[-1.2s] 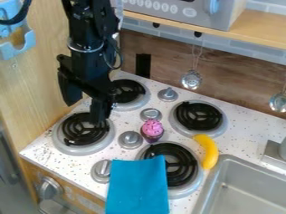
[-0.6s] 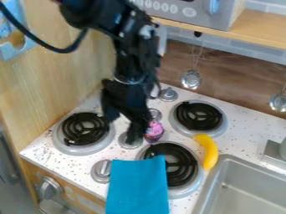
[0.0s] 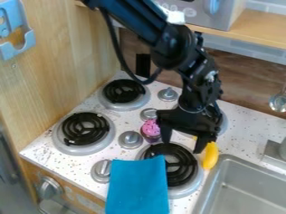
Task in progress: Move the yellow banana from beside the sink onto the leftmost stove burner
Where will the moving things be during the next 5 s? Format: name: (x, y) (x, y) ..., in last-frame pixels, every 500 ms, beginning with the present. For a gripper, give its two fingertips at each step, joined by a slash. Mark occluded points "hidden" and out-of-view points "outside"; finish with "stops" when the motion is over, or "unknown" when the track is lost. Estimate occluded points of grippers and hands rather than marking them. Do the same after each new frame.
yellow banana: (209, 150) (209, 150) (208, 149) (205, 148) (198, 154) (165, 135) (128, 120) (107, 118) (96, 120) (88, 122) (88, 121)
black robot gripper: (166, 143)/(197, 153) (184, 147)/(214, 152) (193, 151)/(217, 154) (197, 155)/(214, 157) (188, 160)/(206, 165) (155, 137)/(175, 145) (120, 120)/(138, 130) (100, 119)/(115, 128) (89, 120)/(104, 130) (80, 121)/(95, 131) (80, 121)/(96, 131)

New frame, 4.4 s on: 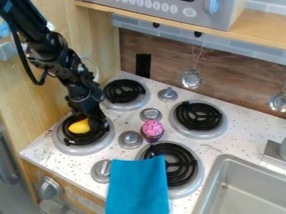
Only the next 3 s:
black robot gripper: (80, 122)/(95, 131) (80, 121)/(96, 131) (79, 121)/(97, 131) (78, 120)/(97, 130) (77, 118)/(96, 129) (68, 111)/(89, 121) (63, 107)/(84, 116)

